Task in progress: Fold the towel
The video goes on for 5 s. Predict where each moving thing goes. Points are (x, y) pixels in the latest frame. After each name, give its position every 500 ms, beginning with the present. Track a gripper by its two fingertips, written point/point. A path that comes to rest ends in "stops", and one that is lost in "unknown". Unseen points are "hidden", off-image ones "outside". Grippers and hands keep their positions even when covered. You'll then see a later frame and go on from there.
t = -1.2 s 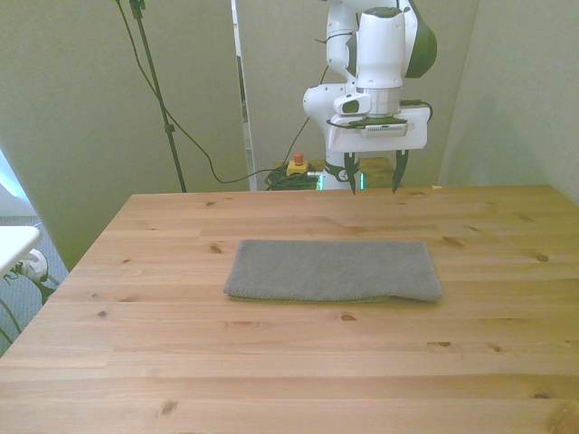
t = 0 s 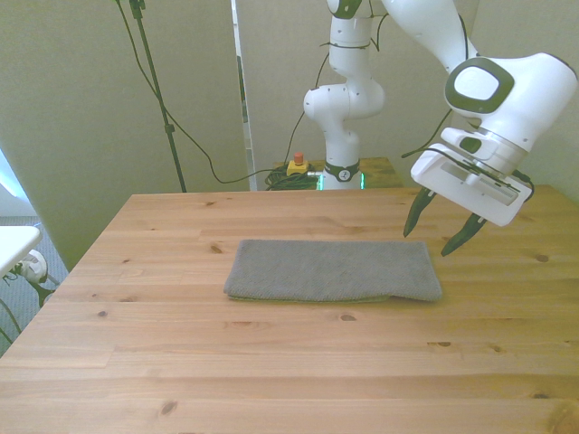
gray towel: (332, 270) (332, 270) (332, 270) (331, 271) (330, 271) (329, 271) (331, 267) (300, 255) (289, 257) (269, 261) (265, 263)
gripper: (408, 231)/(443, 247) (416, 243)/(447, 263) (405, 248)/(435, 268) (387, 249)/(419, 269) (385, 255)/(417, 273) (393, 262)/(412, 273) (397, 236)/(402, 238) (328, 203)/(329, 203) (271, 220)/(272, 220) (251, 234)/(252, 234) (246, 237)/(252, 238)

